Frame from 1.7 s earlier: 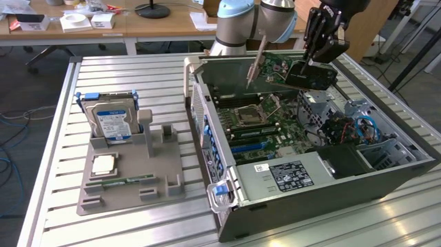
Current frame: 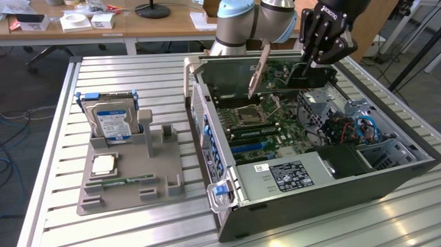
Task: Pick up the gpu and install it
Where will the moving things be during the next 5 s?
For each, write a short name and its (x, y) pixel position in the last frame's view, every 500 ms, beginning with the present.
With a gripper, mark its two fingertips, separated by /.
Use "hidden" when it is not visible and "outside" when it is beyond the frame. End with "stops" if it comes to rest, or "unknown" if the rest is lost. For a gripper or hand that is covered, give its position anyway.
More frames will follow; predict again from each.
graphics card: (292, 75) (292, 76) (292, 77) (292, 78) (291, 80) (290, 83) (287, 86) (285, 89) (284, 90) (283, 91) (281, 94)
gripper: (302, 70)/(306, 75) (303, 70)/(307, 76) (302, 72)/(306, 77) (301, 73)/(305, 78) (301, 74)/(305, 79) (299, 77)/(303, 82) (296, 80)/(300, 86) (294, 82)/(298, 88) (293, 82)/(297, 88) (292, 85)/(296, 90) (290, 88)/(294, 93)

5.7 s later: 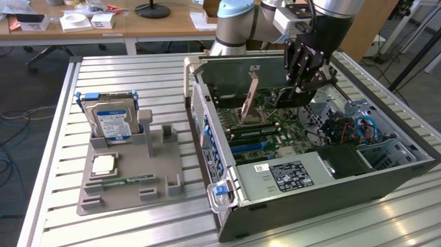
graphics card: (278, 98) (277, 99) (277, 101) (275, 104) (274, 107) (272, 110) (271, 112) (270, 114) (269, 116) (268, 118) (267, 119)
gripper: (288, 92)/(292, 97) (288, 92)/(292, 98) (287, 95)/(290, 100) (285, 98)/(289, 103) (284, 101)/(287, 106) (283, 104)/(286, 109) (281, 106)/(285, 112) (280, 109)/(284, 114) (279, 111)/(282, 116) stops

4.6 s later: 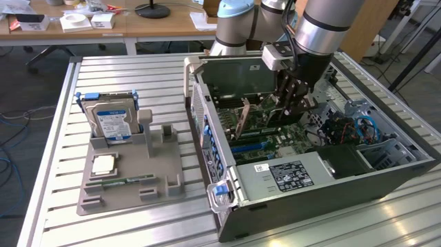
graphics card: (268, 119) (267, 119) (265, 120) (263, 120) (262, 121) (261, 122) (261, 124) (260, 125) (259, 126) stops
gripper: (278, 112)/(282, 118) (277, 113)/(280, 118) (275, 113)/(278, 118) (273, 113)/(277, 119) (272, 115)/(276, 120) (271, 117)/(274, 123) (270, 119)/(273, 124) (270, 119)/(273, 124) (269, 120)/(272, 125) stops

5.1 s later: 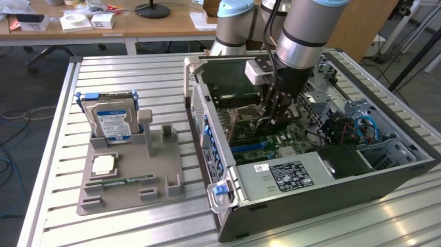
graphics card: (256, 127) (255, 127) (255, 127) (254, 127) (252, 127) (251, 129) (250, 130) stops
gripper: (265, 121)/(269, 126) (265, 121)/(268, 126) (265, 121)/(268, 126) (264, 121)/(267, 126) (262, 122)/(266, 127) (261, 123)/(264, 128) (260, 124)/(264, 130) stops

